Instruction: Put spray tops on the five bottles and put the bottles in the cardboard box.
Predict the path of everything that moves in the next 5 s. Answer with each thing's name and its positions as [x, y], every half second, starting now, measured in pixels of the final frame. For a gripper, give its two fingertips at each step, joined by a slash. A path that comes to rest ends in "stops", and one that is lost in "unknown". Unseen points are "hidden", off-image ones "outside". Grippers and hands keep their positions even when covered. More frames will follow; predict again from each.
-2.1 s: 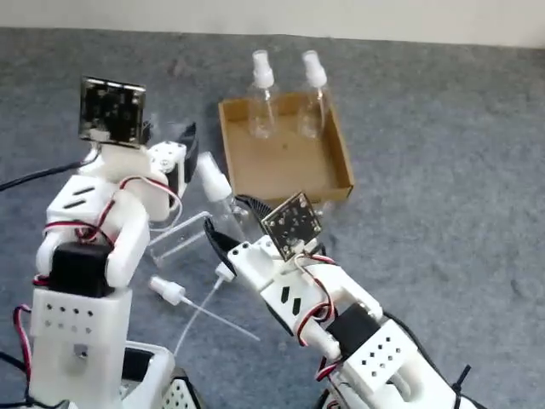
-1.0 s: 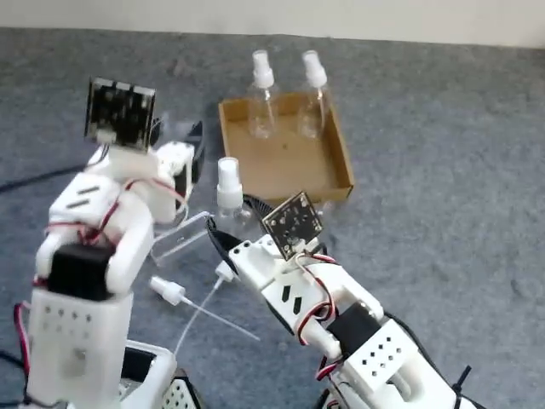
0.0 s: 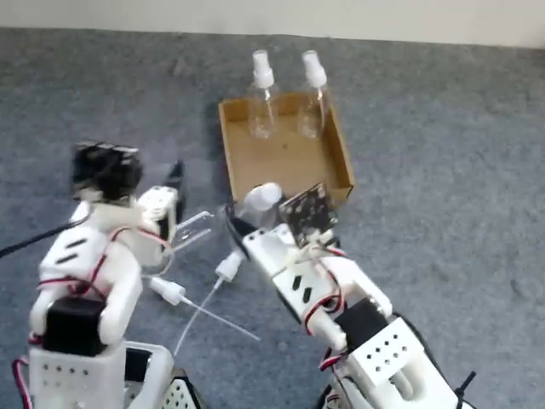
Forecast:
clear plastic bottle: [249, 223] [252, 203] [261, 210] [261, 210] [261, 210] [261, 210] [261, 210] [259, 210] [258, 212] hidden hidden
white spray top with tube: [259, 202] [257, 141] [250, 99] [246, 143] hidden hidden hidden hidden hidden hidden hidden
left gripper: [136, 164]/[181, 161] [141, 203]/[179, 202] [143, 203]/[181, 202] [143, 203]/[181, 202] [173, 204]/[209, 207] [202, 203]/[237, 211] [227, 201]/[261, 213] [243, 186]/[277, 197] [248, 181]/[278, 188] [232, 181]/[259, 187] [178, 194]/[203, 199]
right gripper: [227, 209]/[262, 189] [230, 135]/[264, 124] [232, 101]/[257, 94] [232, 155]/[254, 145] [339, 206]/[359, 203] [389, 223]/[411, 224] [383, 216]/[409, 218] [381, 215]/[409, 217] [381, 215]/[409, 217] [381, 215]/[409, 217] [331, 223]/[359, 218]

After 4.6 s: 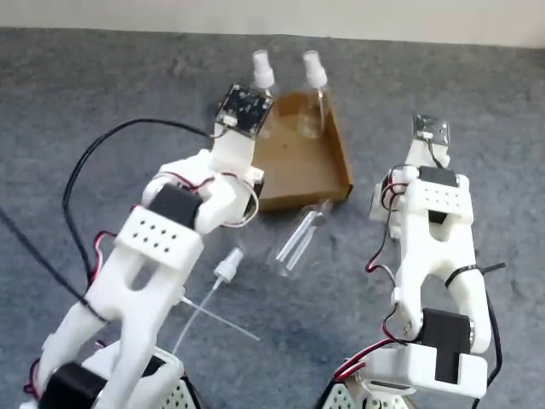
white spray top with tube: [214, 287] [214, 287] [214, 287] [214, 289] [216, 297] [217, 298] [218, 298] hidden hidden hidden hidden
left gripper: [228, 181]/[254, 187] [165, 197]/[190, 201] [102, 214]/[126, 215] [51, 227]/[75, 227] [51, 227]/[75, 227] [155, 215]/[179, 220] [278, 203]/[301, 213] [367, 205]/[391, 215] [379, 215]/[390, 221] [321, 219]/[330, 225] [251, 222]/[259, 227]
right gripper: [381, 215]/[409, 217] [319, 226]/[347, 218] [256, 237]/[285, 218] [206, 245]/[236, 218] [212, 241]/[238, 219] [344, 244]/[369, 238] [475, 255]/[500, 265] [478, 293]/[502, 304] [479, 299]/[503, 310] [480, 295]/[504, 305] [481, 290]/[505, 301]

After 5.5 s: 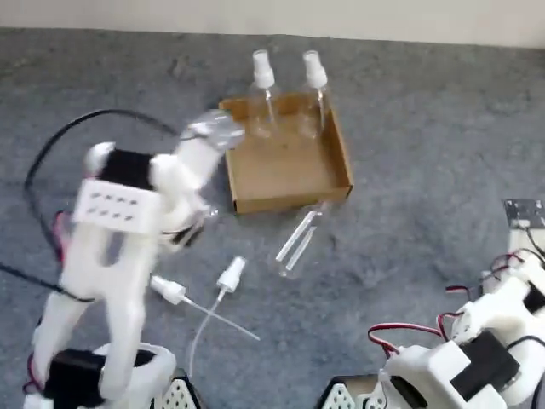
white spray top with tube: hidden hidden hidden hidden [92, 252] [92, 252] [117, 268] [115, 268] hidden hidden hidden
left gripper: [181, 225]/[189, 230] [156, 224]/[165, 229] [132, 223]/[141, 228] [107, 222]/[117, 227] [56, 236]/[72, 245] [80, 213]/[94, 220] [95, 227]/[107, 233] [84, 220]/[98, 227] [101, 235]/[114, 242] [118, 251]/[130, 257] [105, 246]/[114, 251]
right gripper: [482, 285]/[506, 296] [456, 275]/[481, 283] [429, 264]/[455, 271] [403, 254]/[430, 259] [403, 255]/[430, 260] [395, 266]/[424, 271] stops

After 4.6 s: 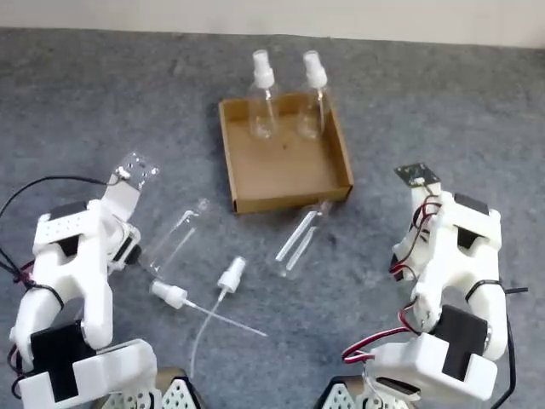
white spray top with tube: hidden hidden hidden hidden [156, 252] [156, 256] [156, 242] [151, 182] [136, 150] [134, 138] [139, 133]
left gripper: [122, 254]/[133, 260] [100, 244]/[110, 248] [112, 233]/[121, 236] [146, 221]/[156, 224] [173, 213]/[184, 214] [173, 214]/[184, 216] [168, 204]/[180, 206] [144, 158]/[159, 157] [114, 123]/[138, 118] [108, 118]/[133, 112] [113, 122]/[135, 117]
right gripper: [395, 266]/[424, 271] [395, 266]/[424, 271] [397, 261]/[426, 266] [401, 252]/[429, 257] [403, 247]/[431, 252] [399, 259]/[426, 263] [380, 251]/[409, 253] [302, 217]/[332, 206] [231, 235]/[259, 215] [206, 239]/[234, 215] [206, 242]/[234, 218]

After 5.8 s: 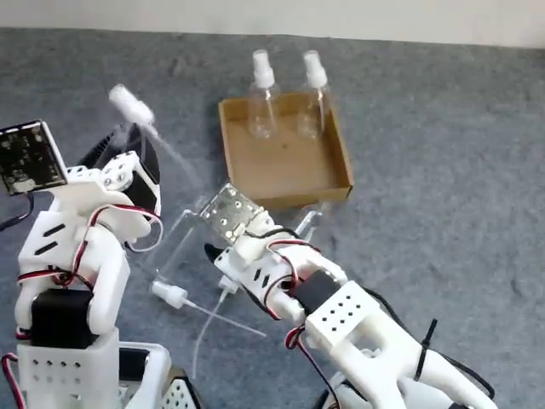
clear plastic bottle: [232, 237] [257, 232] hidden hidden hidden hidden hidden hidden hidden [233, 222] [228, 222]
white spray top with tube: [147, 124] [87, 77] [47, 77] [34, 98] [32, 104] stops
white spray top with tube: [221, 300] [221, 300] [221, 300] [221, 300] [221, 300] [219, 299] [213, 290] hidden [111, 143] [100, 126] [130, 158]
white spray top with tube: [192, 304] [192, 304] [192, 304] [192, 304] [192, 304] [192, 304] [192, 301] [157, 279] [159, 278] [188, 279] [194, 279]
left gripper: [121, 127]/[137, 124] [94, 139]/[107, 135] [96, 163]/[107, 161] [163, 217]/[176, 221] [215, 256]/[232, 267] [225, 272]/[245, 284] [228, 276]/[240, 284] [196, 198]/[207, 202] [121, 131]/[136, 129] [77, 99]/[99, 93] [107, 130]/[132, 125]
right gripper: [206, 246]/[234, 222] [236, 239]/[265, 217] [305, 228]/[336, 215] [358, 235]/[390, 229] [370, 244]/[402, 240] [371, 245]/[404, 241] [371, 245]/[404, 241] [351, 231]/[383, 224] [272, 219]/[301, 203] [218, 225]/[246, 204] [205, 232]/[234, 209]

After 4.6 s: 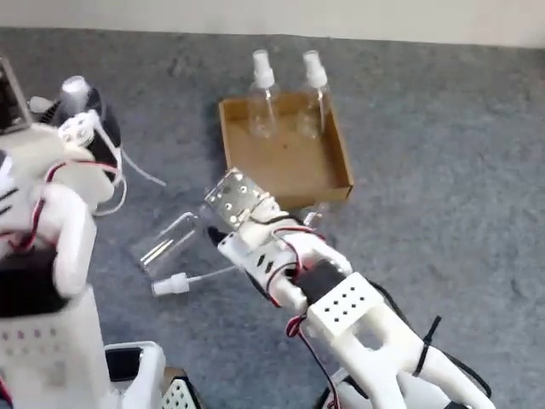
clear plastic bottle: [233, 222] [227, 222] [228, 227] [226, 232] [226, 234] hidden hidden hidden hidden hidden hidden
white spray top with tube: [32, 104] [32, 104] [32, 104] hidden [32, 104] [32, 104] [32, 104] [32, 104] [32, 104] hidden [49, 94]
white spray top with tube: [98, 122] [138, 167] [143, 210] [161, 137] [187, 79] [197, 65] [201, 60] stops
left gripper: [71, 94]/[94, 88] [117, 139]/[141, 134] [122, 176]/[152, 179] [143, 119]/[165, 122] [155, 104]/[169, 107] [125, 163]/[137, 163] [100, 196]/[117, 196] [48, 156]/[71, 151] [19, 116]/[44, 107] [24, 98]/[44, 90] [38, 112]/[54, 107]
right gripper: [209, 228]/[238, 205] [204, 233]/[233, 210] [209, 238]/[240, 210] [207, 246]/[238, 212] [220, 247]/[250, 214] [288, 238]/[318, 216] [353, 242]/[383, 233] [379, 252]/[410, 249] stops

